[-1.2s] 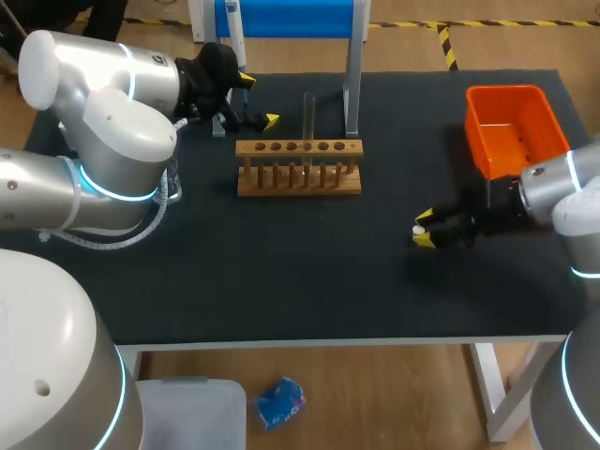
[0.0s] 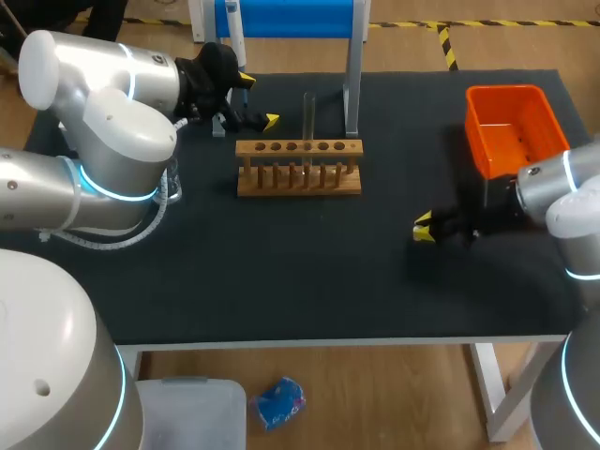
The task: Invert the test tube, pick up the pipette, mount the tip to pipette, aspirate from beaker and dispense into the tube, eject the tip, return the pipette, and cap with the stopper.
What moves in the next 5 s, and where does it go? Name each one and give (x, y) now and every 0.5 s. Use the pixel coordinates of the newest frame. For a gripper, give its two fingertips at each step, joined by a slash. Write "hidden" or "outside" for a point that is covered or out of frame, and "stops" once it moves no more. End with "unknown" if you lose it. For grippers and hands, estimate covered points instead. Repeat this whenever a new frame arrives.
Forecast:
small white stopper: (418, 233) (413, 196) (406, 144) (399, 116) (385, 107) (336, 81) (311, 86) (308, 90) stops
robot's right gripper: (413, 235)/(414, 229) (414, 208)/(415, 203) (399, 126)/(402, 120) (399, 114)/(402, 108) (383, 103)/(385, 97) (332, 77)/(332, 71) (301, 84)/(301, 79) (303, 86)/(304, 80) (306, 92)/(307, 87) (307, 87)/(308, 82) (306, 87)/(307, 82)

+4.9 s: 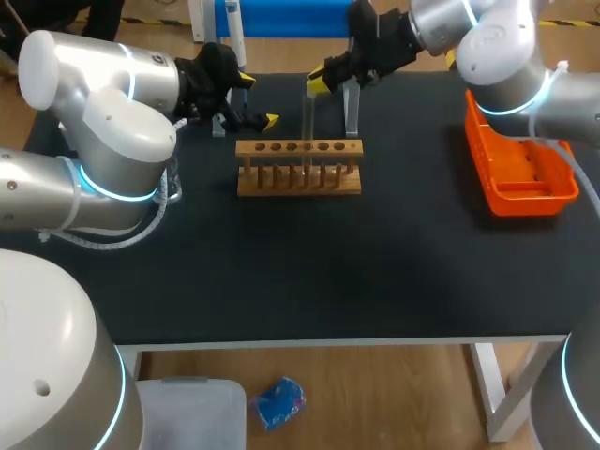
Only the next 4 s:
robot's right gripper: (307, 88)/(307, 83) (305, 86)/(305, 81) (302, 92)/(303, 86) (302, 95)/(303, 90) (302, 96)/(302, 91) (301, 91)/(305, 67) (300, 90)/(303, 74) (301, 81)/(301, 81) (298, 80)/(298, 80)

